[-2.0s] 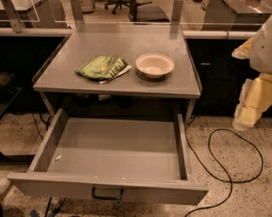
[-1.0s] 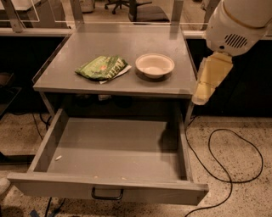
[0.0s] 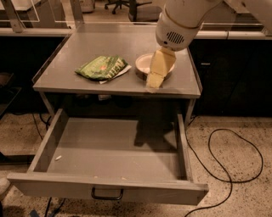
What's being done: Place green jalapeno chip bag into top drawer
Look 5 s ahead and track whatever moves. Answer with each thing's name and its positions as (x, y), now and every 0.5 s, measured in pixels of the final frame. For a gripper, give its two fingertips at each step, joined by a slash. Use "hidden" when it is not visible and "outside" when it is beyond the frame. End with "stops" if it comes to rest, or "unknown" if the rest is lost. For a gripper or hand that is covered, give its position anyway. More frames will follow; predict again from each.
robot gripper: (152, 91)/(153, 80) (130, 89)/(132, 78) (122, 89)/(125, 78) (114, 83)/(117, 72) (103, 75)/(107, 64) (97, 74)/(101, 64) (91, 74)/(95, 64) (92, 74)/(96, 63) (96, 76)/(100, 65) (96, 78)/(100, 67) (94, 84)/(99, 71)

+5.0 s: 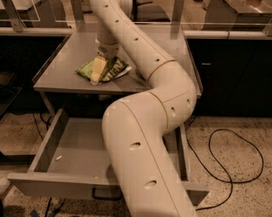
green jalapeno chip bag: (104, 69) (103, 68) (103, 68) (103, 66) (101, 65) (100, 62) (98, 56) (98, 54) (97, 51) stops
robot gripper: (94, 84)/(99, 71) (94, 82)/(99, 70) (94, 80)/(98, 71) (95, 78)/(98, 72) (96, 76)/(98, 72) (95, 73)/(97, 68) (93, 67)/(95, 62) (93, 65)/(95, 61) (92, 63)/(94, 59) stops

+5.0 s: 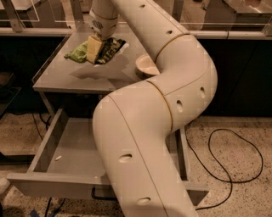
green jalapeno chip bag: (96, 51) (95, 58) (95, 61) (98, 69) (104, 84) (104, 87) (104, 106) (105, 110) (108, 125) (107, 127) (108, 137)
robot gripper: (90, 63)/(93, 59) (88, 70)/(91, 66) (87, 73)/(90, 68) (90, 81)/(92, 76) (94, 96)/(96, 91) (94, 100)/(96, 95) (94, 118)/(96, 112) (94, 122)/(97, 116) (96, 134)/(99, 129) (96, 136)/(99, 131) (96, 146)/(99, 141)

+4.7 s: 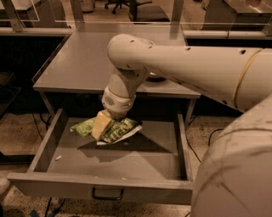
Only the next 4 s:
green jalapeno chip bag: (106, 130) (108, 141) (111, 149) (112, 154) (111, 157) (111, 159) stops
robot gripper: (95, 139)/(98, 134) (97, 150)/(100, 144) (99, 157)/(102, 152) (100, 161)/(103, 156) (99, 164)/(102, 159) (98, 165)/(101, 160) (98, 166)/(101, 161) (98, 166)/(102, 160) (99, 167)/(104, 156)

